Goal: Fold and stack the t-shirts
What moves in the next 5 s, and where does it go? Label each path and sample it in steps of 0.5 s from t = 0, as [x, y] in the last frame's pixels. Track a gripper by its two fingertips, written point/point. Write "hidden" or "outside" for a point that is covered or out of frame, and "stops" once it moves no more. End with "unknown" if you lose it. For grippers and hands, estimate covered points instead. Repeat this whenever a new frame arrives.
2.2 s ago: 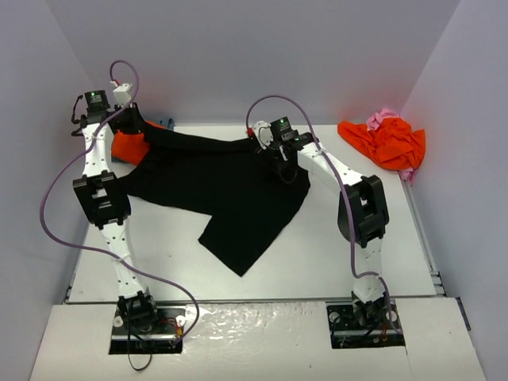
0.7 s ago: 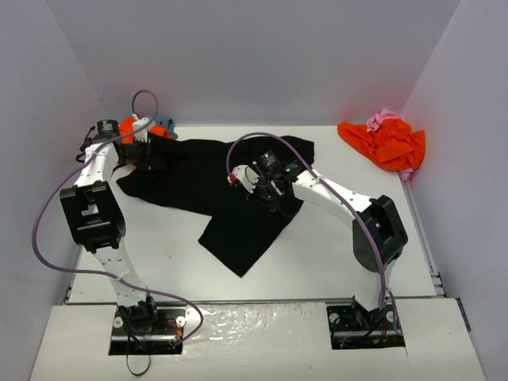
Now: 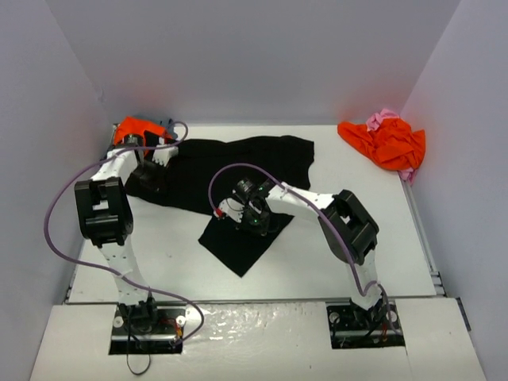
black t-shirt: [229, 188] [251, 199] [270, 209] stops
robot's left gripper: [165, 192]/[166, 193] [165, 208]/[166, 209] [181, 236]/[181, 237] [189, 245]/[189, 246] [201, 213]/[201, 214] [198, 192]/[199, 193] [192, 187]/[193, 188] [180, 160]/[181, 161] [166, 168]/[184, 181] [201, 172]/[202, 172] [208, 182]/[214, 183]
robot's right gripper: [257, 238]/[257, 237] [297, 242]/[298, 241] [347, 248]/[347, 246] [357, 235]/[358, 233] [309, 197]/[309, 196] [275, 205]/[275, 204] [260, 223]/[260, 221] [255, 225]/[255, 223] [263, 212]/[264, 198] [300, 172]/[300, 170] [322, 173]/[325, 168]

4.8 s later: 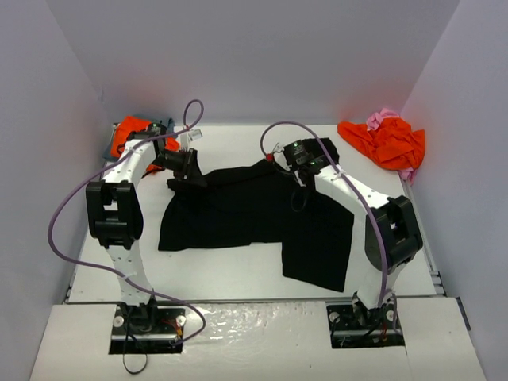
robot's left gripper: [207, 185]/[207, 185] [213, 181]/[221, 181] [184, 140]/[213, 142] [157, 142]/[178, 130] [152, 131]/[172, 117] [184, 125]/[186, 121] [191, 152]/[197, 155] [178, 181]/[184, 188] [170, 184]/[174, 190] [172, 177]/[173, 178] [172, 176]/[173, 177]
robot's right gripper: [314, 175]/[315, 174] [322, 174]/[332, 163] [307, 159]/[322, 144] [313, 159]/[327, 145] [318, 159]/[331, 146] [320, 158]/[332, 146] [325, 169]/[333, 158] [329, 179]/[338, 169] [329, 178]/[338, 168] [327, 178]/[335, 169] [275, 204]/[276, 202]

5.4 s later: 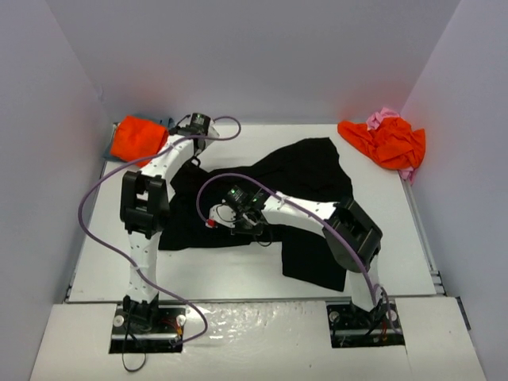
black t-shirt: [271, 210] [270, 210] [270, 210] [269, 209] [268, 209] [268, 209] [268, 209] [267, 209] [266, 210] [259, 219] [258, 221]
robot's left gripper: [175, 159]/[175, 160] [175, 166]/[175, 167] [176, 160]/[177, 161] [172, 159]/[173, 159] [172, 150]/[173, 151] [166, 148]/[166, 149] [167, 154]/[168, 155] [166, 153]/[167, 154] [166, 153]/[167, 154] [165, 148]/[166, 149] [166, 157]/[167, 157]
robot's right gripper: [253, 231]/[253, 229] [214, 222]/[213, 220] [207, 255]/[207, 253] [216, 261]/[216, 260] [224, 287]/[224, 285] [221, 263]/[221, 262] [223, 240]/[223, 239] [215, 246]/[214, 244] [210, 253]/[209, 251] [204, 276]/[203, 274] [209, 284]/[208, 283]

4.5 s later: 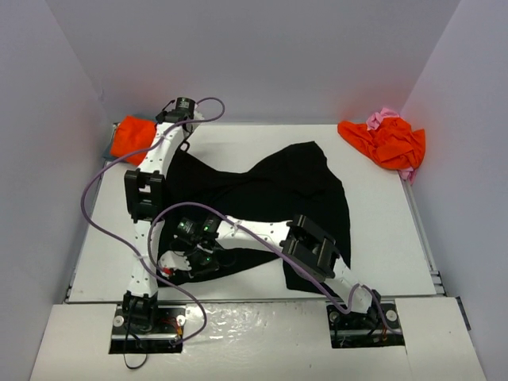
black t-shirt: [259, 220] [258, 221] [257, 221] [258, 222] [259, 223] [262, 227] [263, 230] [264, 229] [264, 229] [264, 228] [279, 223]
robot's left gripper: [165, 147]/[166, 148] [166, 157]/[167, 158] [161, 148]/[162, 148] [158, 149]/[159, 150] [173, 173]/[174, 174] [163, 218]/[164, 219] [142, 221]/[159, 246] [154, 173]/[176, 196] [187, 190]/[188, 191] [190, 204]/[191, 205] [189, 201]/[190, 202]
robot's right gripper: [204, 279]/[204, 278] [209, 283]/[208, 281] [212, 235]/[212, 233] [278, 170]/[280, 168] [297, 172]/[299, 170] [304, 172]/[306, 169] [308, 172]/[315, 166] [307, 155]/[316, 147] [299, 164]/[301, 162] [310, 166]/[311, 166] [326, 167]/[328, 166]

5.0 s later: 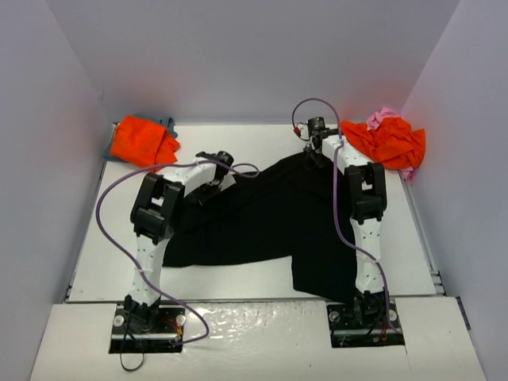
black t-shirt: [279, 223] [272, 214] stops
robot's left gripper: [189, 202]/[190, 203] [182, 189]/[183, 190] [171, 188]/[172, 189] [172, 148]/[179, 153] [180, 170]/[187, 175] [172, 158]/[180, 163] stops
robot's right gripper: [326, 167]/[327, 166] [332, 172]/[334, 171] [348, 175]/[351, 173] [341, 150]/[350, 145] [329, 203]/[334, 194] [334, 204]/[339, 196] [330, 211]/[334, 202] [329, 207]/[332, 199] [330, 201]/[335, 193] [337, 203]/[338, 201] [338, 199]/[339, 197]

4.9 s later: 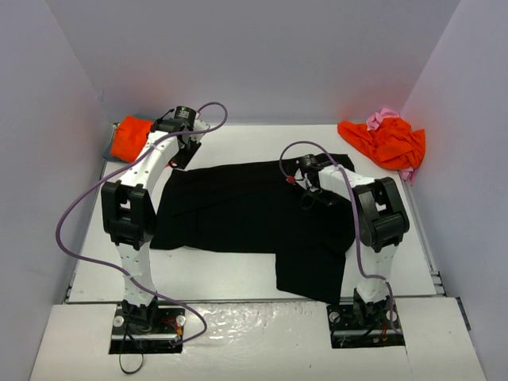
robot's left gripper: [171, 162]/[179, 167] [171, 162]/[179, 166] [171, 162]/[179, 167] [163, 164]/[187, 178] [168, 199]/[181, 216] [157, 246]/[163, 262] [158, 234]/[164, 249] [161, 216]/[168, 230] [163, 214]/[170, 228] [169, 222]/[174, 234] [167, 227]/[172, 239]
robot's right gripper: [337, 201]/[338, 200] [342, 180]/[343, 178] [337, 194]/[338, 192] [328, 206]/[335, 192] [320, 204]/[328, 186] [328, 256]/[332, 239] [327, 262]/[330, 245] [317, 279]/[316, 260] [317, 291]/[314, 274] [310, 285]/[308, 270] [322, 237]/[328, 219]

